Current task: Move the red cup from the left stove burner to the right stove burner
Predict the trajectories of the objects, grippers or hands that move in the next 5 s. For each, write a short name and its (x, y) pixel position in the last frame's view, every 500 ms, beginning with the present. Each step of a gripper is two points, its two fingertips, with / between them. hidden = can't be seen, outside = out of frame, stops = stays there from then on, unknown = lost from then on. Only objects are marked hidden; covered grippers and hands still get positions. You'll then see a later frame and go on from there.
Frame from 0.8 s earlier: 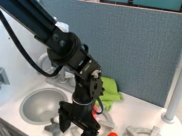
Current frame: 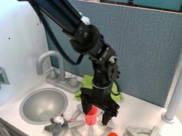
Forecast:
red plastic cup: (90, 115) (90, 115) (90, 115) (90, 115) (90, 115) (93, 111) (109, 117) (127, 125) (144, 133) (151, 135) (150, 135)
black robot gripper: (86, 114)/(104, 125) (87, 112)/(104, 122) (87, 111)/(104, 121) (86, 112)/(102, 121) (90, 116)/(98, 122) (95, 115)/(98, 119) (111, 123)/(114, 126) (129, 128)/(131, 130) (146, 134)/(149, 134) (153, 135)/(156, 135) (152, 135)/(155, 135)

